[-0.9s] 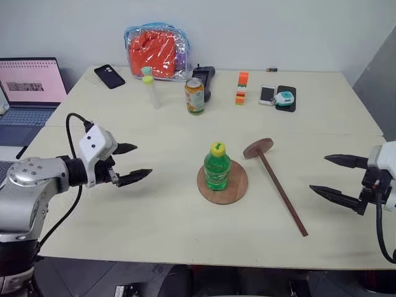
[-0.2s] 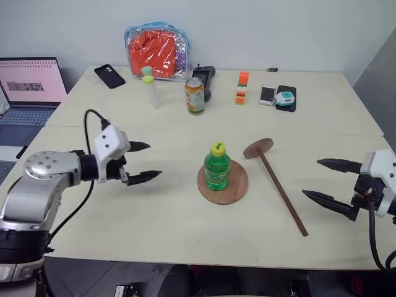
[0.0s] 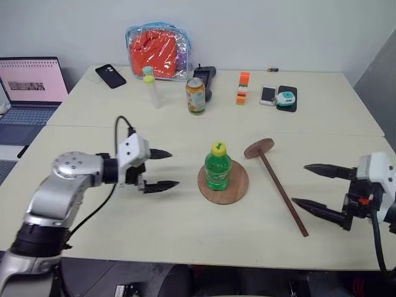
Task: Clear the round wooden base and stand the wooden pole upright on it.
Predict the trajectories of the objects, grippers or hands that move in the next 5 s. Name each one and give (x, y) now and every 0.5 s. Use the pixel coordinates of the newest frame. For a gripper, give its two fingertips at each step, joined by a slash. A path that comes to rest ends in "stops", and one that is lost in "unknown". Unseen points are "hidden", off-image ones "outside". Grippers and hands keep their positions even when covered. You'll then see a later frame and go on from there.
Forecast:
green bottle with yellow cap: (217, 168) (217, 167) (213, 161) (192, 137) (111, 127) (87, 131) (88, 132) (93, 132) (83, 136) stops
left gripper: (173, 155)/(180, 183) (207, 165)/(212, 189) (218, 157)/(226, 177) (195, 133)/(208, 150) (109, 125)/(129, 132) (83, 128)/(110, 131) (93, 141)/(120, 150) (115, 160)/(139, 178) (183, 162)/(190, 192) (207, 165)/(210, 198) (210, 165)/(214, 198)
right gripper: (303, 167)/(291, 199) (291, 177)/(278, 209) (290, 181)/(276, 212) (283, 174)/(269, 208) (249, 155)/(240, 189) (233, 155)/(228, 191) (244, 153)/(236, 186) (267, 148)/(252, 174) (282, 153)/(263, 172) (273, 155)/(254, 167) (273, 159)/(254, 170)

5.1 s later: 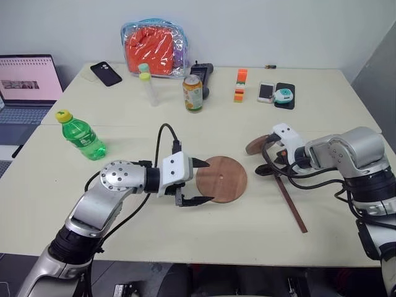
wooden pole with disc top: (273, 173) (272, 173) (268, 159) (251, 78) (234, 107) (229, 120) (225, 123) (223, 124) (224, 126) stops
left gripper: (210, 165)/(215, 197) (213, 168)/(217, 202) (210, 167)/(212, 200) (189, 166)/(192, 196) (188, 166)/(191, 196) (191, 167)/(193, 198) (191, 168)/(194, 198) (189, 169)/(193, 198) (187, 165)/(192, 194) stops
right gripper: (273, 160)/(255, 171) (269, 165)/(259, 173) (262, 155)/(257, 160) (235, 88)/(229, 93) (221, 114)/(215, 119) (217, 125)/(212, 130) (214, 128)/(209, 133) (214, 130)/(208, 134) (214, 131)/(209, 136) (216, 137)/(210, 142) (219, 158)/(208, 168)

